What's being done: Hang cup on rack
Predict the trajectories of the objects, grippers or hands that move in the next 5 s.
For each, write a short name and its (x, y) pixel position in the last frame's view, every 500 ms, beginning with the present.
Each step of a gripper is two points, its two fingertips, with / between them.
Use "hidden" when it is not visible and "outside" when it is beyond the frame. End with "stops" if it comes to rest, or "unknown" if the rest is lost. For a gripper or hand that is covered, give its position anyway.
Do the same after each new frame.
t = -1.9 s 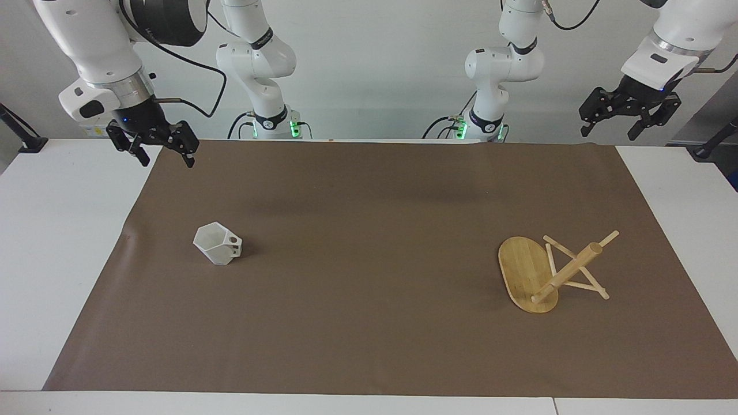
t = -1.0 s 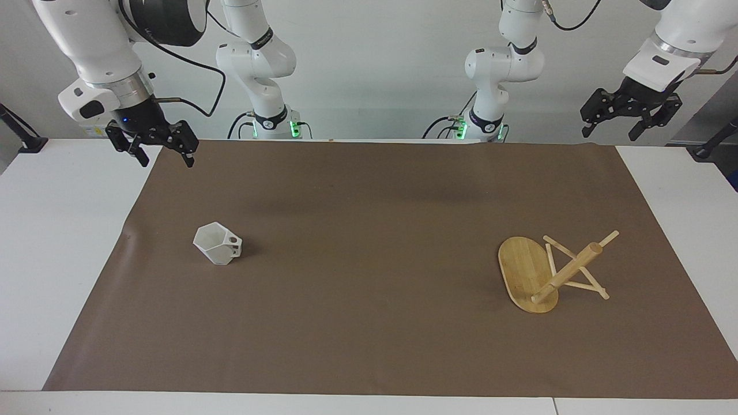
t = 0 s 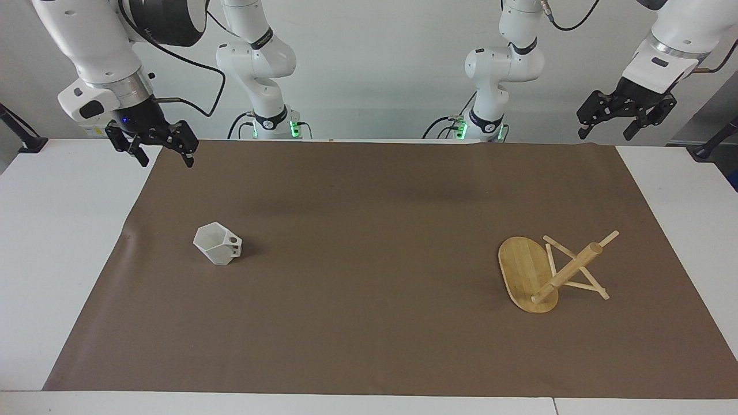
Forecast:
robot's right gripper: (147, 164)/(189, 164) (146, 164)/(188, 164) (145, 170)/(187, 171) (154, 188)/(193, 190) (155, 211)/(191, 214) (163, 226)/(198, 229) (174, 232)/(207, 235) (181, 233)/(213, 235) (188, 236)/(209, 237) (198, 237)/(200, 237) (198, 237)/(200, 237)

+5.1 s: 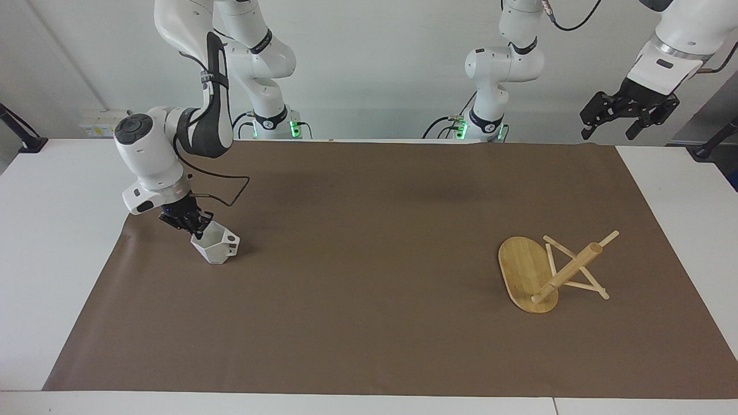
white hexagonal cup: (214, 242) (203, 240) (194, 223) (193, 199) (199, 181) (212, 173) (247, 164) (290, 151) (324, 140) (361, 133) (394, 131)
robot's left gripper: (588, 136)/(629, 135) (588, 136)/(629, 135) (588, 136)/(629, 135) (588, 136)/(629, 135) (587, 136)/(629, 135) (587, 136)/(629, 135) (587, 135)/(629, 134) (581, 137)/(620, 134) (551, 145)/(579, 134) (509, 155)/(521, 135) (489, 163)/(484, 137)
robot's right gripper: (196, 237)/(198, 237) (185, 233)/(187, 234) (175, 216)/(177, 216) (172, 193)/(174, 193) (176, 173)/(178, 174) (198, 167)/(200, 167) (230, 159)/(232, 159) (278, 146)/(279, 145) (319, 134)/(320, 133) (361, 129)/(363, 129) (390, 127)/(391, 126)

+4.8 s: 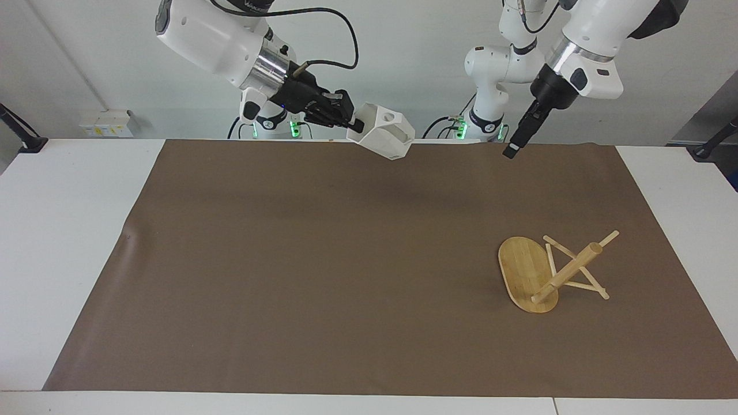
white hexagonal cup: (382, 131) (409, 131) (431, 131) (439, 130) (439, 130) (438, 130) (438, 130) (437, 130) (436, 131) (438, 135) (443, 146)
robot's left gripper: (495, 160)/(497, 137) (484, 160)/(474, 133) (481, 157)/(469, 129) (468, 164)/(460, 132) (470, 165)/(462, 131) (461, 161)/(454, 126) (456, 159)/(448, 125) (452, 159)/(443, 127) (451, 158)/(442, 129) (453, 161)/(443, 132) (465, 171)/(449, 142)
robot's right gripper: (378, 126)/(379, 126) (408, 126)/(409, 126) (417, 125)/(418, 125) (418, 126)/(420, 125) (418, 126)/(420, 126) (418, 126)/(420, 125) (418, 126)/(420, 125) (418, 126)/(419, 126) (417, 127)/(418, 126) (412, 127)/(423, 124) (402, 127)/(423, 120)

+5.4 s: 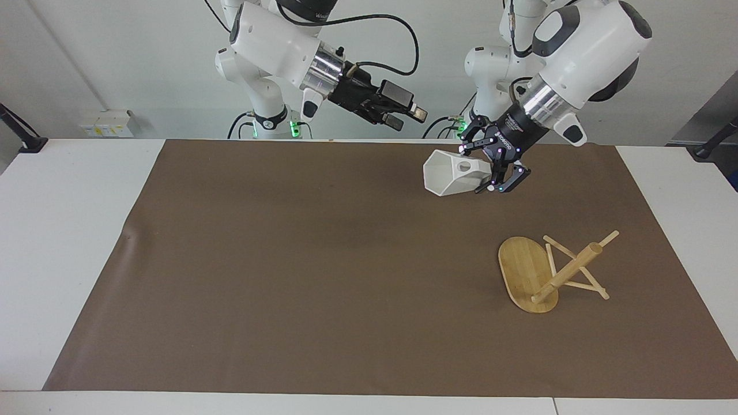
white hexagonal cup: (454, 173) (479, 201) (492, 217) (503, 225) (514, 232) (522, 237) (529, 242) (535, 249) (543, 251) (548, 253) (552, 255)
robot's left gripper: (481, 198)/(460, 172) (508, 212)/(482, 191) (514, 225)/(487, 206) (530, 229)/(501, 212) (533, 235)/(503, 219) (543, 238)/(513, 225) (548, 244)/(517, 233) (552, 247)/(520, 236) (560, 248)/(527, 238) (567, 249)/(534, 241) (566, 251)/(534, 243)
robot's right gripper: (402, 127)/(424, 118) (386, 142)/(416, 127) (360, 157)/(394, 138) (312, 160)/(347, 138) (278, 158)/(315, 140) (212, 162)/(255, 149) (177, 165)/(221, 156) (161, 173)/(204, 167) (152, 179)/(194, 175) (153, 175)/(193, 174) (150, 167)/(190, 168)

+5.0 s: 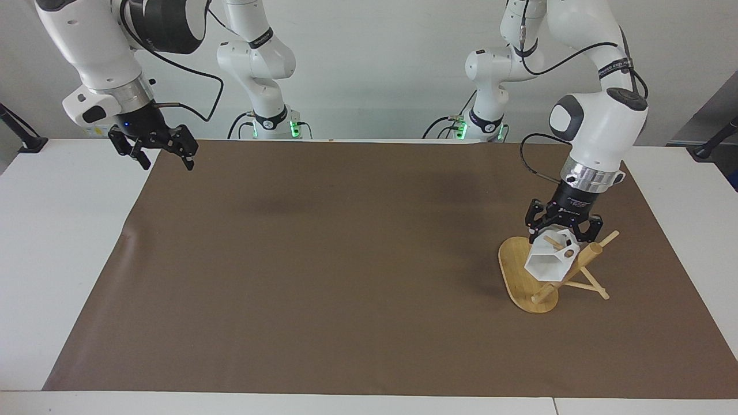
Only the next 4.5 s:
white hexagonal cup: (552, 255) (556, 255) (553, 259) (551, 270) stops
robot's left gripper: (566, 251)/(534, 243) (571, 251)/(538, 243) (577, 250)/(537, 240) (582, 236)/(541, 222) (577, 217)/(544, 193) (564, 208)/(553, 181) (551, 193)/(566, 173) (562, 171)/(595, 163) (570, 151)/(610, 152) (573, 132)/(615, 135)

